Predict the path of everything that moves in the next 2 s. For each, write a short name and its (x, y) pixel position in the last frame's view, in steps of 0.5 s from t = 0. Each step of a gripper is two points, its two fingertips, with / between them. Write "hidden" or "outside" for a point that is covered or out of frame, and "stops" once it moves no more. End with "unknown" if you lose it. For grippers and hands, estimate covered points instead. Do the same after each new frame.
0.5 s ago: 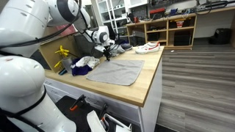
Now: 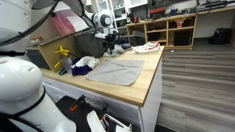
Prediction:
gripper: (111, 54)/(106, 52) (111, 44)/(103, 44) (108, 40)/(100, 41) (103, 33)/(94, 36) (101, 27)/(92, 30)

